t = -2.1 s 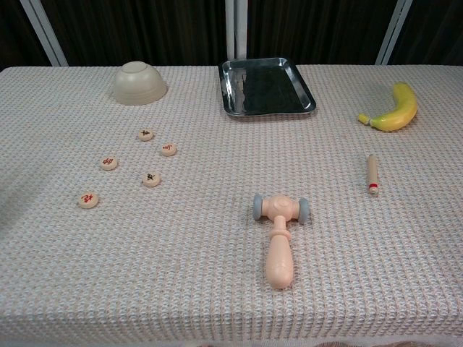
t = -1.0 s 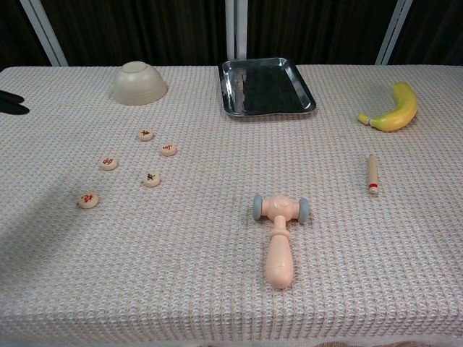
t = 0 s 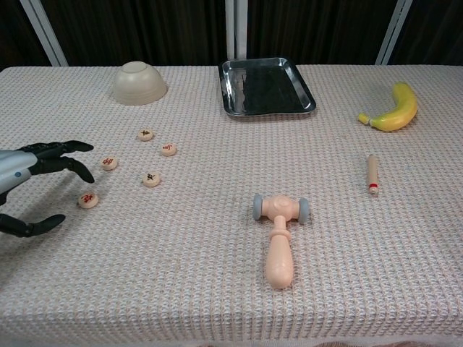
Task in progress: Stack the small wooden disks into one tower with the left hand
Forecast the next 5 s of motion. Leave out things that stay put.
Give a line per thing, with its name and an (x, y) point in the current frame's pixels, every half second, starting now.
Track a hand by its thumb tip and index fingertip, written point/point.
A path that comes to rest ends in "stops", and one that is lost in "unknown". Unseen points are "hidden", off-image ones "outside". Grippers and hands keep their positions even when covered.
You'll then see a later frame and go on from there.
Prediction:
wooden disk with red character: (88, 200) (87, 201) (84, 206) (89, 193) (100, 166) (108, 160) stops
left robot hand: (64, 217)/(93, 181) (73, 218)/(96, 190) (76, 218)/(93, 198) (84, 202)/(96, 186) (96, 176)/(107, 160) (104, 169)/(113, 154) (104, 168)/(116, 151) (108, 168)/(122, 145) (116, 176)/(132, 153) (134, 189)/(152, 166) (142, 189)/(158, 169)

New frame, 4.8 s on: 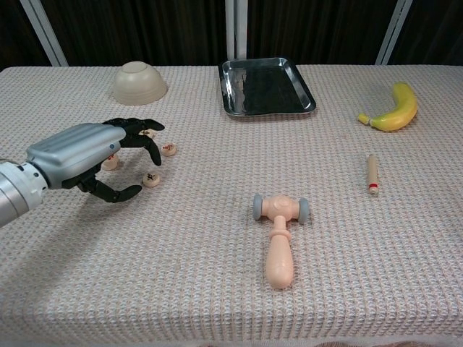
wooden disk with black character: (151, 179) (149, 182) (143, 174) (109, 154) stops
left robot hand: (141, 188)/(159, 165) (143, 190)/(157, 176) (140, 183)/(149, 169) (107, 163)/(115, 148) (106, 161)/(115, 147) (107, 162)/(116, 148) (102, 163)/(119, 140) (119, 160)/(137, 123) (161, 165)/(182, 129) (171, 162)/(188, 134) (164, 156)/(174, 140)

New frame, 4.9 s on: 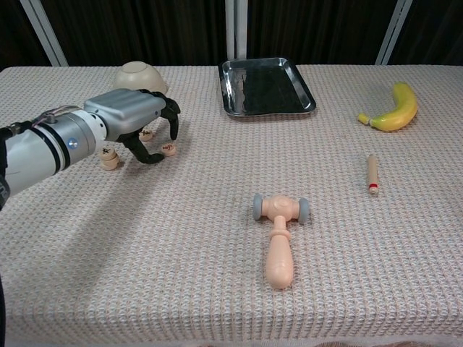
wooden disk with red character: (169, 150) (169, 150) (169, 140) (117, 120) (110, 133) (103, 144) (102, 145) (104, 146) (106, 149) stops
left robot hand: (163, 156)/(174, 139) (166, 156)/(175, 145) (168, 150)/(173, 134) (116, 130)/(122, 114) (108, 143)/(115, 127) (101, 153)/(108, 138) (100, 155)/(108, 139) (101, 154)/(110, 139) (102, 156)/(114, 138) (102, 161)/(123, 140) (100, 166)/(122, 148)

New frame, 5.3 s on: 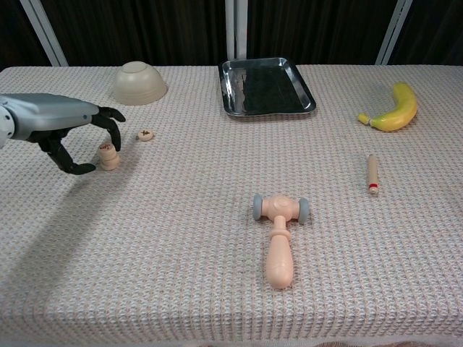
left robot hand: (95, 168)/(118, 150) (94, 168)/(117, 151) (100, 173)/(124, 156) (102, 177)/(123, 161) (104, 174)/(125, 159) (120, 163)/(141, 142) (132, 149)/(149, 126) (135, 142)/(149, 120) (142, 141)/(153, 120) (147, 143)/(155, 124) (144, 145)/(149, 128)

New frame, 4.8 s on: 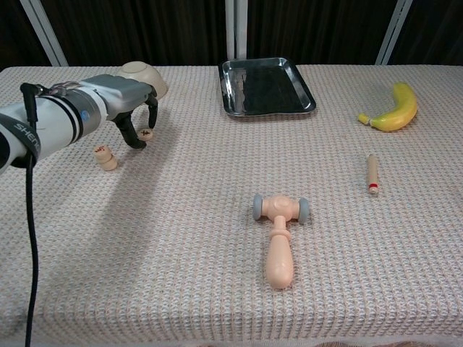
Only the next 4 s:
wooden disk with black character: (145, 134) (145, 135) (145, 135) (144, 112) (100, 143) stops
left robot hand: (145, 145)/(151, 127) (143, 145)/(147, 129) (144, 143)/(146, 128) (142, 121)/(145, 105) (97, 153)/(103, 136) (96, 154)/(102, 138) (94, 155)/(102, 139) (78, 145)/(98, 115) (56, 132)/(90, 82)

